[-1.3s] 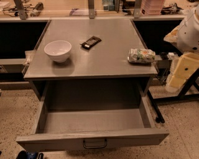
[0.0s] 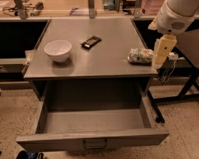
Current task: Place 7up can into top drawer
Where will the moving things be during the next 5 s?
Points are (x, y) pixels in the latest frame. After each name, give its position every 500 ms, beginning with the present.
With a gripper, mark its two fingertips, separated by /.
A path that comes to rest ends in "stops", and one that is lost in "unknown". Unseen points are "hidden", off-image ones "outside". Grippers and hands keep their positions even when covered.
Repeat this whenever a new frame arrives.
silver and green 7up can: (141, 56) (141, 56) (141, 56) (141, 56) (139, 57) (138, 58) (134, 64) (129, 71) (127, 73) (122, 86) (119, 99)
robot gripper: (156, 67)/(149, 28) (152, 66)/(146, 34) (147, 65)/(143, 39) (144, 64)/(141, 44) (141, 65)/(139, 47) (138, 65)/(137, 50) (134, 71)/(132, 56) (129, 80)/(127, 62) (127, 82)/(126, 64) (122, 95)/(121, 78) (118, 107)/(118, 92)

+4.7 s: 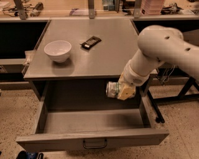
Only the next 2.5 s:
silver and green 7up can: (121, 90) (118, 103) (117, 109) (117, 109) stops
robot gripper: (120, 99)/(120, 83) (118, 111)/(117, 96) (116, 116)/(116, 102) (116, 117)/(116, 102) (118, 122)/(116, 98) (119, 127)/(116, 94)

